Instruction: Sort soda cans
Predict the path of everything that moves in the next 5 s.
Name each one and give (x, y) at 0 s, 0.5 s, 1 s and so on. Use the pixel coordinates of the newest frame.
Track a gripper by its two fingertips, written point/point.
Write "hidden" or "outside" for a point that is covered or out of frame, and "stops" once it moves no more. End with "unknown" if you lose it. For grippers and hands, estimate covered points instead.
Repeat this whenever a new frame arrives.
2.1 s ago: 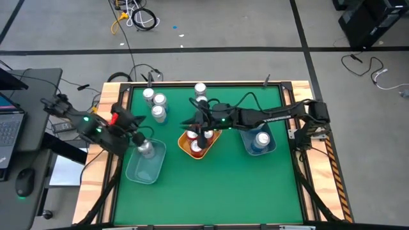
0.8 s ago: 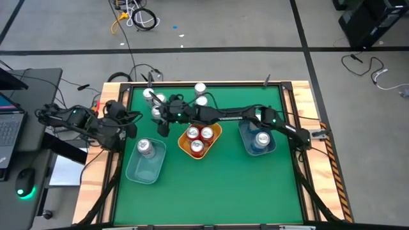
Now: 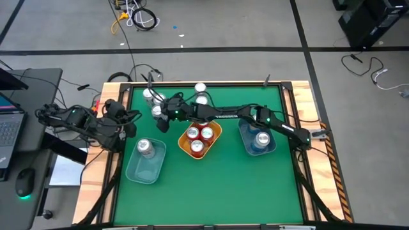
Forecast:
blue and white can: (159, 115) (159, 115) (157, 119) (156, 118) (155, 118) (154, 120) (160, 108) (190, 93) (233, 79) (242, 102) (243, 121)
robot's right gripper: (154, 116)/(161, 105) (156, 117)/(162, 105) (157, 125)/(162, 113) (151, 118)/(157, 106) (151, 119)/(157, 108) (152, 120)/(155, 112) (156, 113)/(159, 104) (189, 79)/(194, 68) (230, 77)/(237, 67) (239, 103)/(246, 94) (241, 122)/(247, 114)

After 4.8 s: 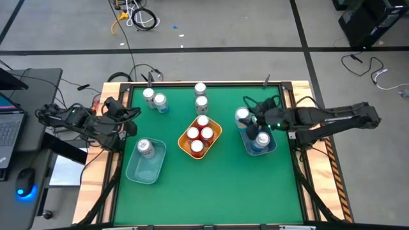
blue and white can: (242, 119) (243, 124) (246, 125) (249, 127) (249, 129) (250, 131) (250, 131) hidden hidden hidden hidden
robot's right gripper: (240, 118)/(246, 109) (242, 123)/(248, 116) (244, 122)/(251, 115) (246, 126)/(253, 119) (245, 130)/(253, 122) (246, 134)/(254, 124) (250, 126)/(257, 117) (256, 144)/(256, 144) (251, 146)/(251, 146) (256, 142)/(256, 142) (252, 144)/(252, 144)

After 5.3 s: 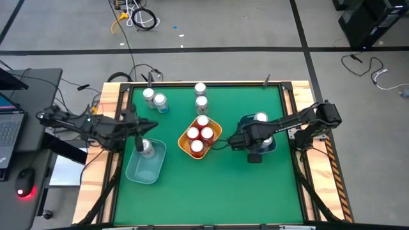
robot's left gripper: (158, 123)/(158, 123) (159, 124)/(159, 124) (159, 125)/(159, 125) (158, 123)/(158, 123) (153, 111)/(153, 111) (158, 102)/(158, 103) (159, 93)/(163, 100) (157, 90)/(161, 96) (159, 92)/(163, 98) (161, 95)/(163, 98) (159, 94)/(159, 94)
robot's right gripper: (253, 144)/(253, 144) (258, 144)/(258, 144) (259, 143)/(259, 143) (237, 145)/(237, 145) (196, 129)/(196, 129) (195, 127)/(195, 127) (196, 130)/(196, 130) stops

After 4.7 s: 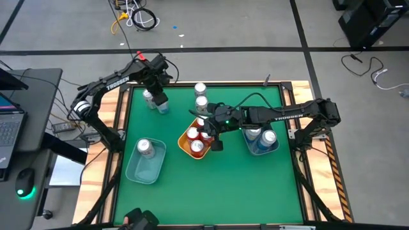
blue and white can: (162, 105) (162, 105) (163, 103) (171, 112) (175, 116) (176, 117) (176, 117) (176, 117) (176, 116) (177, 115) (167, 129)
robot's left gripper: (160, 94)/(161, 95) (160, 95)/(160, 95) (161, 95)/(161, 95) (163, 95)/(163, 95) (169, 109)/(169, 109) (174, 119)/(174, 120) (178, 110)/(174, 118) (177, 112)/(171, 120) (178, 112)/(172, 120) (179, 113)/(175, 121) (171, 124)/(171, 131)

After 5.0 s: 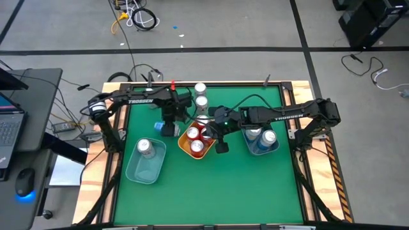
blue and white can: (167, 129) (166, 139) (166, 137) (167, 135) (168, 132) (169, 129) (169, 128) (169, 130) (177, 124) (186, 118) (205, 141)
robot's left gripper: (171, 124)/(171, 131) (170, 120)/(170, 122) (167, 119)/(167, 119) (163, 96)/(163, 96) (148, 96)/(148, 96) (148, 97)/(148, 97) (148, 97)/(148, 97) (148, 97)/(148, 97) (148, 98)/(148, 98) (148, 99)/(148, 99) (156, 112)/(156, 112)
robot's right gripper: (203, 135)/(203, 135) (203, 139)/(203, 137) (186, 149)/(186, 148) (165, 136)/(166, 131) (166, 136)/(169, 122) (169, 136)/(171, 123) (170, 135)/(174, 122) (171, 135)/(173, 126) (170, 127)/(172, 118) (189, 122)/(190, 112) (217, 138)/(218, 126)

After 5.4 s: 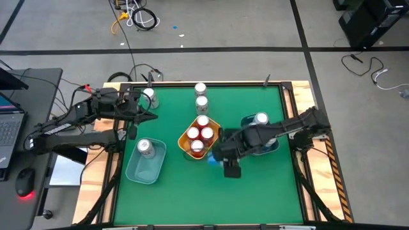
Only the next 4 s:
blue and white can: (220, 159) (218, 161) (217, 162) (216, 162) (216, 162) (216, 164) (229, 150) (241, 145) (252, 145)
robot's right gripper: (225, 163)/(225, 151) (223, 170)/(222, 160) (217, 166)/(217, 154) (225, 171)/(226, 155) (225, 171)/(227, 156) (223, 170)/(224, 159) (240, 156)/(240, 144) (255, 150)/(255, 138) (266, 148)/(267, 136)

